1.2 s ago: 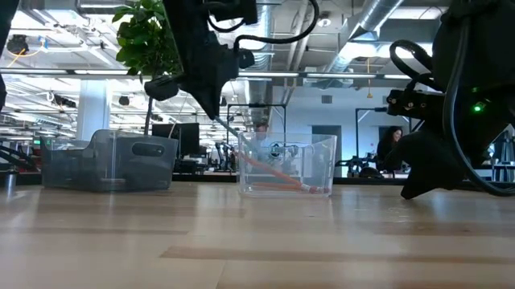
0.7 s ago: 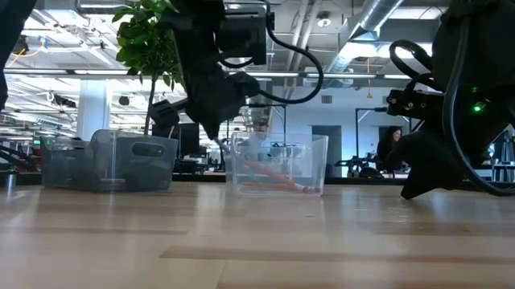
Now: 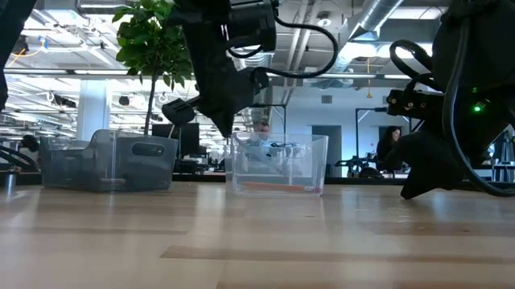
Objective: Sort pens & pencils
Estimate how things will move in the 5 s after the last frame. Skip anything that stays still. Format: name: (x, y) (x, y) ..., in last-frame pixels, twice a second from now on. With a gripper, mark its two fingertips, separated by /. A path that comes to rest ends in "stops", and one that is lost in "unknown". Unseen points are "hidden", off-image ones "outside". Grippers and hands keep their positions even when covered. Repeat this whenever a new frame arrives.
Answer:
robot's left gripper: (227, 134)/(227, 134) (245, 144)/(242, 145) (250, 130)/(247, 134) (248, 36)/(247, 35) (202, 28)/(202, 27) (166, 45)/(166, 45) (154, 78)/(155, 78) (143, 80)/(143, 80) (131, 101)/(131, 101) (126, 112)/(126, 112) (126, 112)/(126, 112)
robot's right gripper: (403, 196)/(406, 193) (403, 196)/(406, 193) (399, 192)/(403, 189) (370, 95)/(373, 94) (354, 15)/(355, 18) (384, 53)/(385, 55) (393, 85)/(394, 86) (390, 98)/(391, 100) stops

